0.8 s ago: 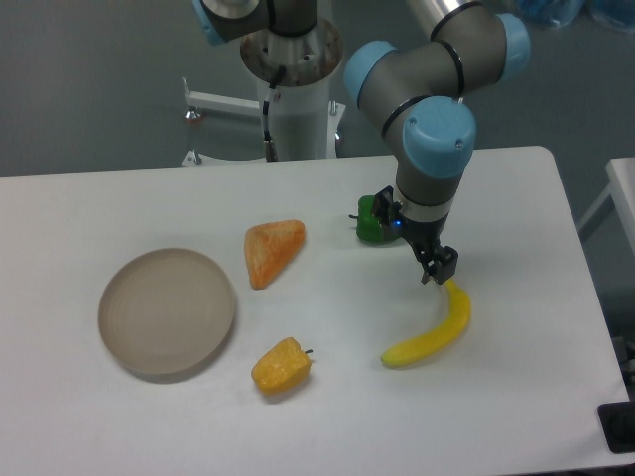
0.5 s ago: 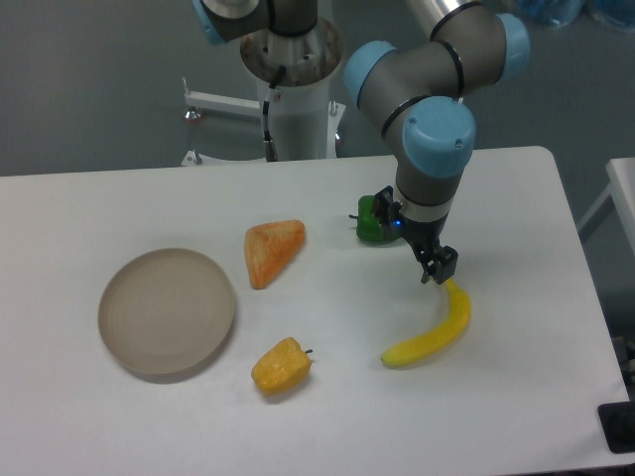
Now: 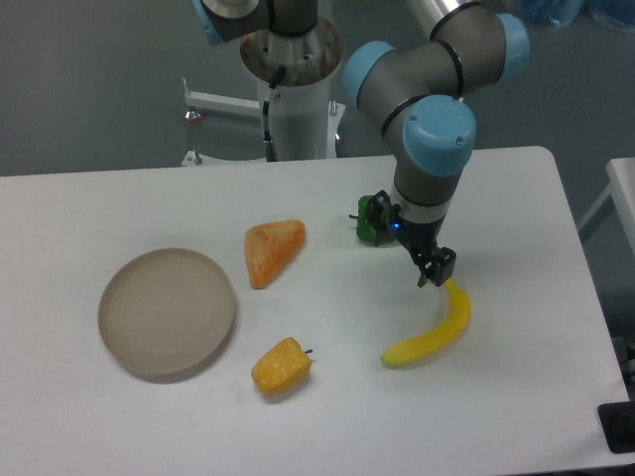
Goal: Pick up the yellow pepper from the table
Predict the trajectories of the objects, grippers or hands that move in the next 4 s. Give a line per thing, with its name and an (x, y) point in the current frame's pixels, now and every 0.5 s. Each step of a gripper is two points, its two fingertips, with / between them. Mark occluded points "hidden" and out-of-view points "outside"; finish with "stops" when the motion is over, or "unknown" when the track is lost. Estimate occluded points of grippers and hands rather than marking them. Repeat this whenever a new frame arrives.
yellow bell pepper: (282, 366) (282, 366) (282, 366) (281, 367) (280, 369) (285, 355) (323, 306) (362, 275) (388, 262)
gripper: (424, 281)/(384, 242) (376, 318)/(330, 287) (318, 356)/(278, 320) (305, 373)/(269, 337) (307, 377)/(273, 341) (300, 364)/(289, 353) (340, 297)/(327, 287) (392, 269)/(380, 257) (406, 266)/(395, 253)

